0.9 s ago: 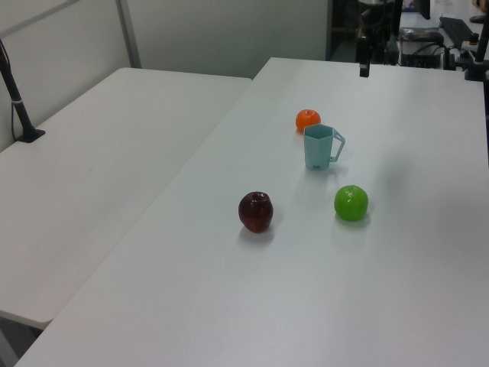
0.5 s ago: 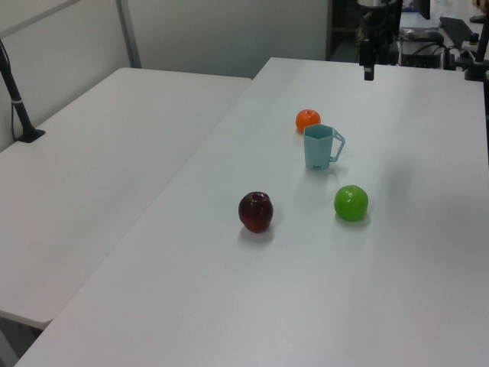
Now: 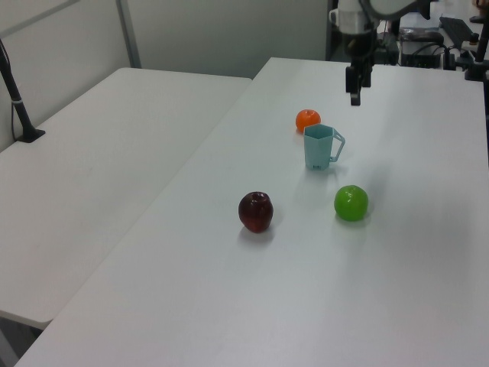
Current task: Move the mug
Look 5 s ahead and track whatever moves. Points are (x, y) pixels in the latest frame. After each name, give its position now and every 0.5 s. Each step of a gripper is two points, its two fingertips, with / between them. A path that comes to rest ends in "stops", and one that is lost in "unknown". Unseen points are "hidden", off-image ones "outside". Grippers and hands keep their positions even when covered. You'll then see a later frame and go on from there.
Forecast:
teal hexagonal mug: (321, 146) (321, 146) (321, 146) (321, 146) (321, 146) (320, 146) (318, 130) (329, 109) (347, 104) (363, 123) (368, 142)
gripper: (367, 88)/(358, 105) (358, 106)/(354, 123) (344, 134)/(343, 150) (345, 142)/(345, 154) (345, 146)/(345, 152) (345, 147)/(345, 152) (342, 137)/(341, 142) (355, 113)/(354, 117) (373, 105)/(372, 109) (391, 123)/(390, 127) (397, 147)/(396, 152)

